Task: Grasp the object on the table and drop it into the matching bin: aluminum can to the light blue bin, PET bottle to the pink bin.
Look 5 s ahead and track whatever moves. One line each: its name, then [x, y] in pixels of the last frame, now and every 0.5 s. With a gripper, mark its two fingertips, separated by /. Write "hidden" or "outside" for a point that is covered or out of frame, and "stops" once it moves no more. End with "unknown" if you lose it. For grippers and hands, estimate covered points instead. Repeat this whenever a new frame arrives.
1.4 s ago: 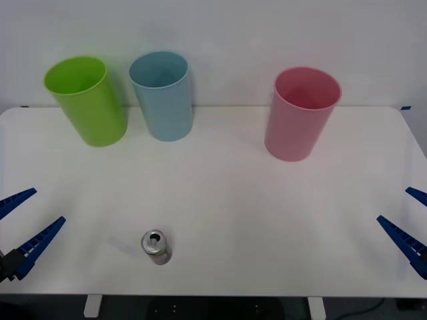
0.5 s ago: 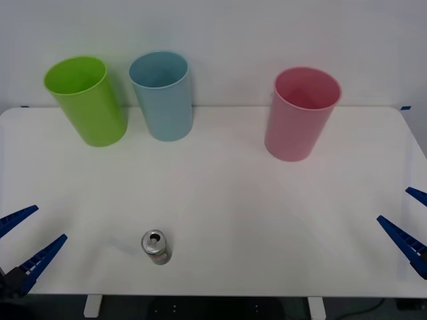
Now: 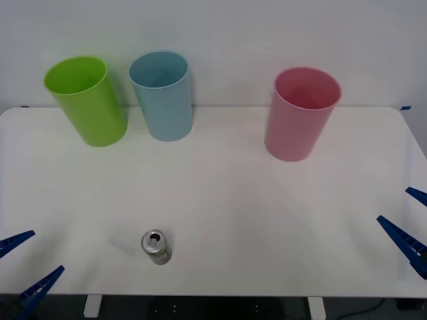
aluminum can: [156, 247] [156, 247] [156, 247] [156, 247] [156, 247] [156, 247] [156, 247] [156, 247] [156, 246] [158, 240] [148, 228]
left gripper: [34, 232]/[63, 267] [57, 234]/[84, 270] [80, 236]/[104, 274] [103, 237]/[125, 277] [125, 229]/[144, 268] [137, 226]/[156, 266] [147, 224]/[166, 264] [158, 221]/[176, 262] [161, 223]/[177, 256] [163, 233]/[173, 242] [152, 220]/[162, 229]

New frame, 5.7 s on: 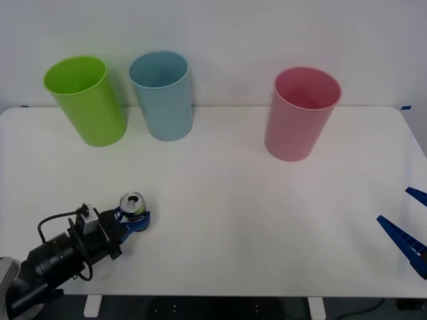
aluminum can: [135, 211] [113, 191] [92, 171] [83, 138] [94, 100] [112, 67] [128, 50] [139, 36] [149, 30] hidden hidden
left gripper: [137, 203]/[149, 212] [116, 183]/[128, 190] [96, 163]/[107, 169] [86, 128]/[98, 133] [97, 91]/[109, 95] [115, 58]/[127, 62] [130, 42]/[142, 45] [141, 29]/[153, 31] [149, 23]/[165, 26] [146, 22]/[173, 25] [143, 20]/[180, 25]

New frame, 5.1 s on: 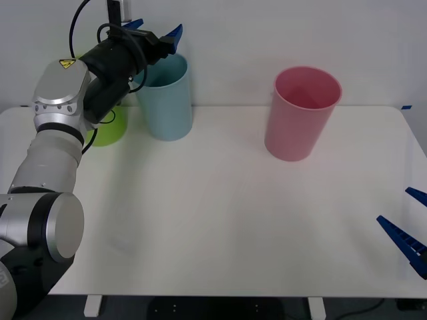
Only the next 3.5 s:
left gripper: [142, 20]/[181, 25] [131, 30]/[169, 35] [119, 41]/[156, 48] [97, 61]/[131, 73] [75, 85]/[106, 102] [51, 117]/[81, 140] [28, 149]/[57, 178] [16, 167]/[43, 199]

